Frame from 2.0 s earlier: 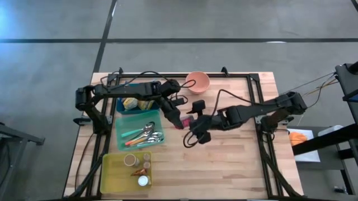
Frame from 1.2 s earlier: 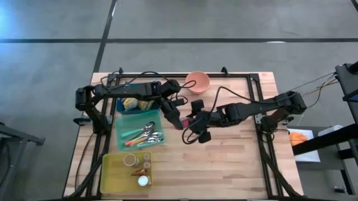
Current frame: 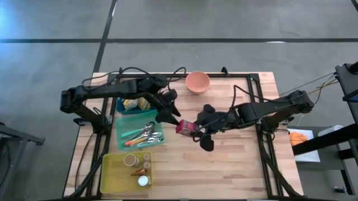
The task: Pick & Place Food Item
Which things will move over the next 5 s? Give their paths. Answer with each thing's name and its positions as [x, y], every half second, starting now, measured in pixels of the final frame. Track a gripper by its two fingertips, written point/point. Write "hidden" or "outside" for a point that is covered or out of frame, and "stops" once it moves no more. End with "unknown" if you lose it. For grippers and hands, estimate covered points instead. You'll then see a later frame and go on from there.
pink-lidded spice container: [187, 128] [189, 128] [190, 130] [188, 126] [185, 123] [182, 123] [180, 123] [180, 121] [174, 123] [160, 128] [145, 132]
robot's left gripper: [180, 116]/[179, 124] [178, 116]/[177, 124] [176, 106]/[175, 119] [181, 113]/[176, 129] [183, 109]/[179, 126] [184, 108]/[180, 126] [184, 114]/[179, 129] [182, 119]/[180, 127] [178, 119]/[176, 126] [157, 114]/[159, 121] [141, 132]/[146, 138]
robot's right gripper: [191, 135]/[192, 126] [192, 134]/[194, 126] [194, 136]/[195, 128] [192, 132]/[194, 125] [188, 130]/[190, 122] [184, 130]/[186, 122] [183, 130]/[185, 122] [182, 130]/[184, 121] [182, 135]/[185, 119] [186, 135]/[189, 120] [191, 136]/[194, 121]

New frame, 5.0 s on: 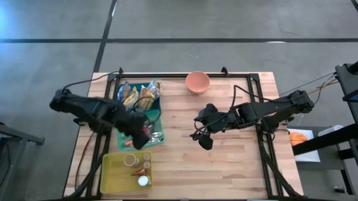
pink-lidded spice container: [145, 132] [130, 146] [121, 154] [118, 156] [119, 158] [123, 160] stops
robot's left gripper: [141, 132]/[146, 138] [125, 147]/[132, 150] [118, 157]/[126, 159] [111, 156]/[120, 157] [117, 156]/[125, 157] [120, 158]/[128, 158] [124, 158]/[131, 159] [123, 156]/[130, 158] [125, 155]/[128, 162] stops
robot's right gripper: [191, 136]/[194, 121] [192, 139]/[195, 124] [195, 140]/[197, 124] [197, 140]/[199, 124] [197, 140]/[199, 124] [198, 142]/[199, 127] [197, 144]/[199, 129] [196, 142]/[197, 127] [196, 143]/[197, 128] [197, 147]/[199, 132] [197, 147]/[198, 132]

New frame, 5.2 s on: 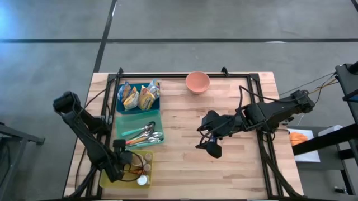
robot's left gripper: [126, 155]/[126, 164] [126, 152]/[125, 167] [124, 152]/[123, 166] [126, 147]/[126, 162] [141, 113]/[144, 129] [153, 97]/[156, 105] [153, 97]/[153, 98] [156, 106]/[156, 106] [149, 115]/[149, 115] [142, 116]/[142, 117] [144, 121]/[144, 122]
robot's right gripper: [196, 147]/[197, 132] [196, 147]/[197, 132] [196, 147]/[197, 132] [197, 147]/[196, 131] [209, 134]/[204, 115] [224, 112]/[223, 95] [240, 113]/[236, 98] [245, 123]/[237, 109] [241, 129]/[233, 116] [240, 133]/[232, 119] [241, 139]/[232, 125]

